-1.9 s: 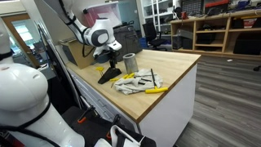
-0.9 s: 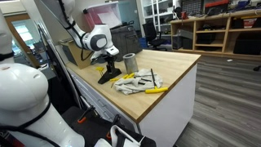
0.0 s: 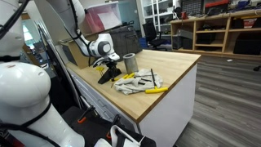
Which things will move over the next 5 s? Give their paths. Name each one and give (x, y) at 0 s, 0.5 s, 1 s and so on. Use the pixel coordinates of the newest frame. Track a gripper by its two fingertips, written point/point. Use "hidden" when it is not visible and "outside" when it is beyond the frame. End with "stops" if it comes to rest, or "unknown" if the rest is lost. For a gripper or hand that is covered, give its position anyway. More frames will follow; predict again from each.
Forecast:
yellow T-handle hex key: (114, 81) (114, 81) (114, 80) (114, 79) (116, 69) (117, 58) (120, 48) (123, 44) (123, 47) (123, 50) (126, 46)
gripper: (114, 81)/(116, 75) (116, 82)/(117, 77) (116, 79)/(117, 78) (116, 78)/(116, 77) (117, 69)/(118, 67) (119, 57)/(119, 56) (122, 46)/(122, 45) (125, 42)/(125, 41) (125, 48)/(125, 46) (124, 48)/(124, 47) (128, 44)/(128, 43)

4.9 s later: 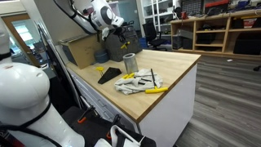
yellow T-handle hex key: (126, 46) (128, 45) (128, 46) (127, 48) (127, 52) (127, 55) stops
gripper: (127, 45)/(127, 43) (130, 44)/(130, 43) (130, 46)/(130, 45) (129, 46)/(129, 44) (128, 50)/(128, 49) (127, 50)/(127, 48) (126, 57)/(124, 49) (116, 62)/(114, 55) (114, 58)/(110, 54) (117, 42)/(112, 43) (117, 41)/(111, 43)

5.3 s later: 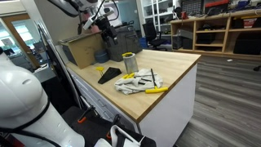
gripper: (117, 44)/(110, 47) (124, 52)/(118, 53) (128, 53)/(123, 51) (128, 50)/(124, 47) (127, 50)/(125, 48) (130, 52)/(127, 50) (129, 56)/(127, 53) (128, 55)/(127, 52) (128, 55)/(128, 54) stops

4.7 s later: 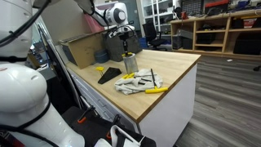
yellow T-handle hex key: (128, 56) (127, 53) (123, 51) (115, 51) (106, 51) (103, 56) (104, 58) (104, 60) (104, 62) stops
gripper: (127, 55)/(127, 55) (127, 55)/(127, 54) (124, 46)/(123, 46) (113, 43)/(113, 43) (105, 48)/(105, 47) (102, 54)/(103, 54) (103, 57)/(104, 56) (102, 59)/(103, 58) (103, 60)/(104, 59) (103, 62)/(104, 61) (102, 63)/(103, 62)

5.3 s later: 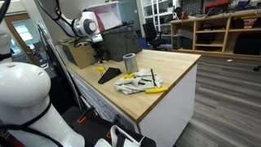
yellow T-handle hex key: (103, 64) (100, 62) (96, 61) (92, 62) (89, 65) (91, 68) (97, 71) stops
gripper: (102, 63)/(103, 62) (98, 60)/(99, 59) (96, 59)/(96, 58) (91, 60)/(92, 60) (88, 64)/(89, 63) (90, 67)/(91, 66) (96, 70)/(97, 69) stops

